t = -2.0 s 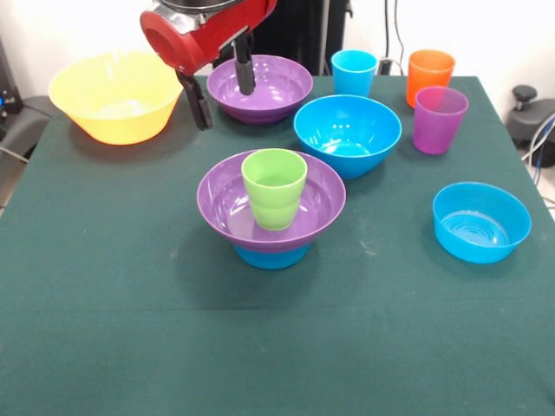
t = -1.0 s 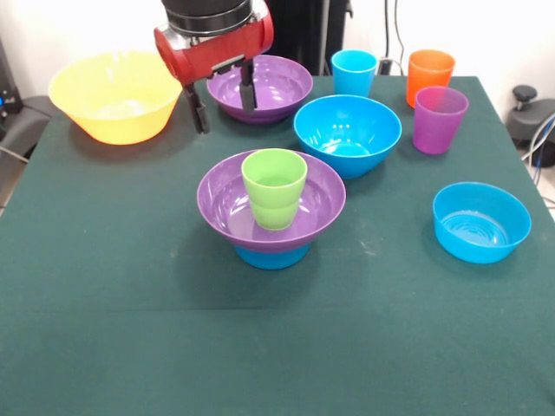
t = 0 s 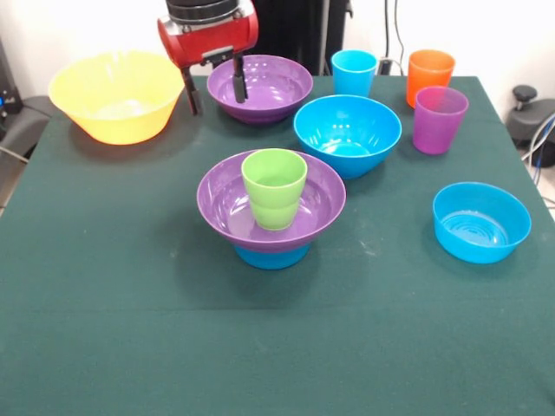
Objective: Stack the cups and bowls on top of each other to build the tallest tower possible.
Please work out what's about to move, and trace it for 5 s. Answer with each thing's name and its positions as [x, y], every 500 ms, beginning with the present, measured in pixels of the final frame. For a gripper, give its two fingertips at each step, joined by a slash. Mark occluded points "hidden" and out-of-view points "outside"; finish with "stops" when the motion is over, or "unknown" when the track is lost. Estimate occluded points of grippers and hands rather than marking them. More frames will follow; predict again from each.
gripper: [238, 98]/[207, 108] [245, 87]/[216, 96] [263, 78]/[235, 87] [272, 84]/[244, 93] [293, 97]/[263, 106] [317, 109]/[287, 118] [341, 113]/[313, 123] [340, 115]/[312, 124] [316, 116]/[289, 124] [303, 127]/[276, 134] [303, 134]/[277, 141]

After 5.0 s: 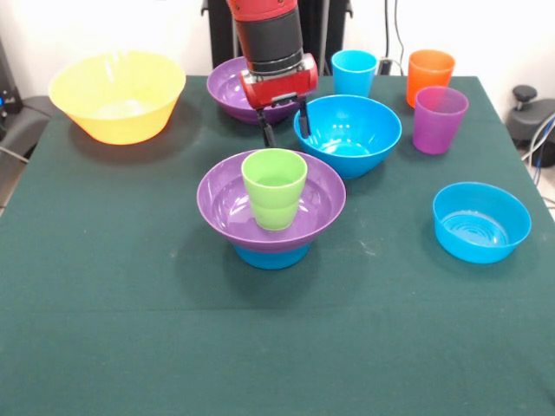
large blue bowl: [348, 135] [348, 135] [348, 135] [349, 133] [353, 129] [356, 128] [345, 112] [334, 90] [319, 56] [304, 31] [292, 20]
gripper: [303, 134]/[277, 141] [309, 132]/[284, 140] [318, 131]/[294, 140] [326, 132]/[302, 142] [320, 138]/[316, 140] [320, 138]/[317, 139] [303, 119]/[303, 119] [286, 100]/[286, 100] [271, 65]/[271, 65] [249, 29]/[249, 29] [235, 22]/[235, 22]

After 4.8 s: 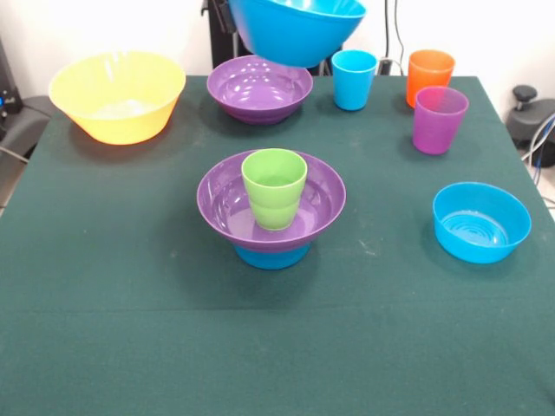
large blue bowl: [295, 18] [287, 22] [294, 43] [304, 67] [306, 96] [306, 117] [302, 121] [294, 120] [275, 116] [268, 108] [281, 103]
gripper: [240, 24]/[240, 24] [228, 29]/[228, 29] [234, 54]/[234, 54] [242, 78]/[242, 78] [241, 111]/[241, 111] [243, 133]/[243, 133] [236, 136]/[236, 136] [230, 134]/[230, 134] [211, 130]/[211, 130] [201, 123]/[201, 123] [222, 121]/[222, 121]

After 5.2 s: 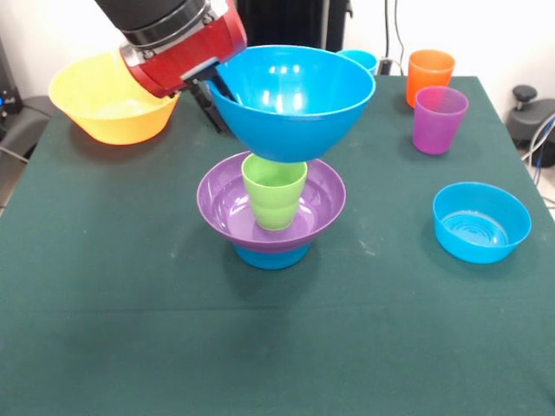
large blue bowl: [290, 101] [303, 103] [302, 104] [297, 112] [296, 119] [295, 123] [287, 129] [280, 133] [277, 131] [276, 119] [270, 117]
gripper: [231, 121]/[231, 121] [250, 124]/[250, 124] [250, 125]/[250, 125] [242, 132]/[242, 132] [242, 139]/[242, 139] [243, 142]/[243, 142] [233, 148]/[233, 148] [224, 152]/[224, 152] [222, 150]/[222, 150] [223, 136]/[223, 136] [216, 136]/[216, 136]

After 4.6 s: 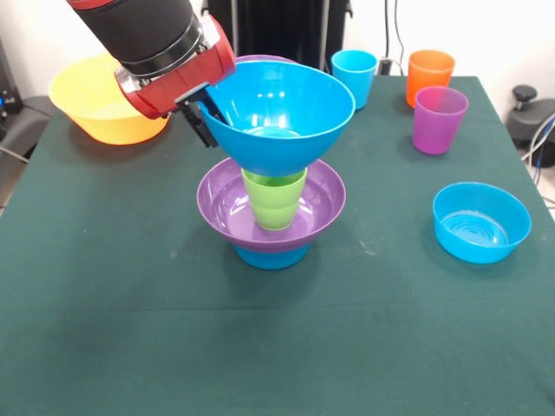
large blue bowl: [276, 116] [268, 118] [266, 123] [285, 128] [289, 127] [288, 128] [287, 129] [286, 128] [271, 120] [251, 115] [251, 116]
gripper: [223, 136]/[223, 136] [214, 136]/[214, 136] [213, 143]/[213, 143] [236, 149]/[236, 149] [239, 149]/[239, 149] [237, 149]/[237, 149] [236, 150]/[236, 150] [235, 149]/[235, 149] [222, 141]/[222, 141] [199, 134]/[199, 134] [199, 135]/[199, 135]

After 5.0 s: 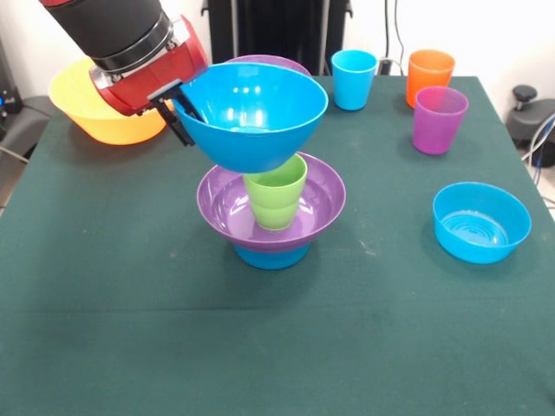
large blue bowl: [251, 116] [258, 112] [263, 121] [270, 133] [276, 136] [276, 137] [276, 135] [283, 132] [285, 131] [287, 128] [289, 125]
gripper: [199, 135]/[199, 135] [209, 131]/[209, 131] [214, 139]/[214, 139] [222, 153]/[222, 153] [229, 156]/[229, 156] [228, 156]/[228, 156] [226, 155]/[226, 155] [234, 149]/[234, 149] [235, 149]/[235, 149] [237, 146]/[237, 146] [240, 143]/[240, 143]

